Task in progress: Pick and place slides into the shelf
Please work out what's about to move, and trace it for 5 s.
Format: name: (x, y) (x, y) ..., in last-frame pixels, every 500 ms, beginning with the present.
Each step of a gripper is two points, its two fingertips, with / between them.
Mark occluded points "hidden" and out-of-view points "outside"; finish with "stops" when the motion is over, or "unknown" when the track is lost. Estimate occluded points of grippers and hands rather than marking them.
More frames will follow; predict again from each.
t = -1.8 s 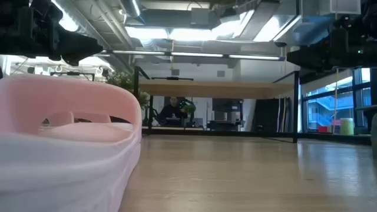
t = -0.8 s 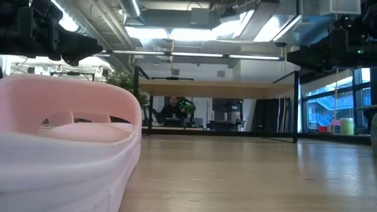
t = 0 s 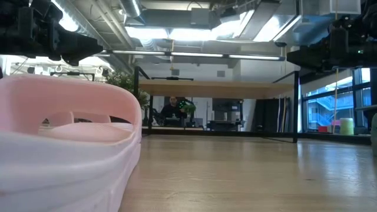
robot's right gripper: (287, 55)/(287, 59) (287, 55)/(287, 59) (287, 55)/(287, 59) (288, 47)/(288, 51) (288, 47)/(288, 52) (289, 46)/(288, 52) (292, 32)/(291, 38) outside outside outside outside

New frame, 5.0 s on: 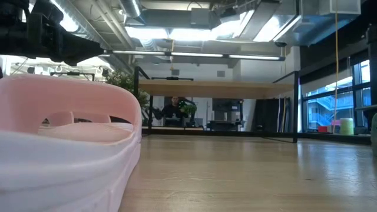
green slide sandal: hidden hidden hidden hidden hidden hidden hidden hidden (366, 56) (227, 4) (216, 11)
green slide sandal: (375, 135) (375, 135) (375, 135) (375, 135) (375, 135) (375, 135) (368, 135) (340, 135) (312, 136) stops
robot's right gripper: outside outside outside outside outside outside outside outside outside outside (212, 8)/(212, 8)

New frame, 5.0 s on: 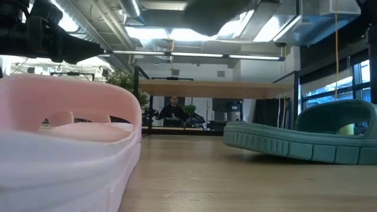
green slide sandal: (216, 11) (225, 36) (234, 61) (238, 71) stops
robot's right gripper: (212, 8)/(212, 8) (221, 34)/(221, 34) (232, 63)/(232, 63) (236, 75)/(236, 75) (235, 77)/(235, 76) (235, 78)/(235, 75) (237, 79)/(238, 73) (239, 79)/(238, 73) (239, 77)/(238, 71) (236, 71)/(235, 65) (218, 41)/(219, 37)

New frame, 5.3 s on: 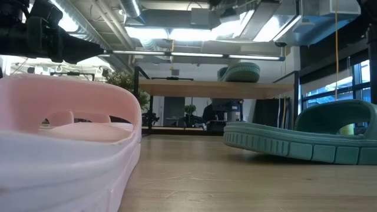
green slide sandal: (312, 136) (312, 136) (312, 136) (312, 136) (312, 136) (312, 136) (312, 136) (312, 136) (317, 137) (326, 135) (327, 128)
robot's right gripper: (211, 5)/(214, 7) outside/(245, 9) (337, 64)/(336, 65) (373, 23)/(374, 28) (344, 14)/(350, 25) (354, 11)/(356, 25) (347, 6)/(348, 29) (330, 70)/(339, 74) (355, 127)/(359, 113) outside/(376, 111) (363, 121)/(363, 118)

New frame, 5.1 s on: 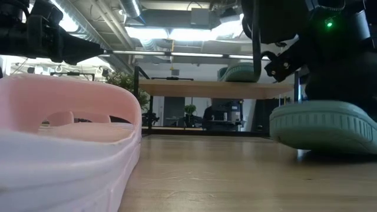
green slide sandal: (327, 127) (307, 58) (235, 32) (193, 24) (195, 44) (195, 56) (195, 61) (197, 65) (198, 68) (199, 71) (200, 72)
robot's right gripper: (362, 120)/(362, 119) (303, 54)/(303, 54) outside (203, 24)/(204, 24) (201, 49)/(201, 49) (203, 56)/(203, 56) (203, 64)/(203, 63) (204, 63)/(204, 63) (206, 69)/(206, 69) (204, 74)/(204, 74) (205, 77)/(207, 72)

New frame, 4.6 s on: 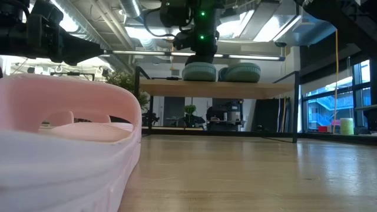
robot's right gripper: (205, 75)/(205, 74) (205, 78)/(207, 72) (207, 74)/(209, 68) (205, 76)/(208, 71) (203, 75)/(207, 70) (207, 64)/(210, 59) (209, 35)/(213, 33) (240, 13)/(240, 12) (263, 15)/(246, 26) (203, 14)/(196, 26) (138, 47)/(137, 53)

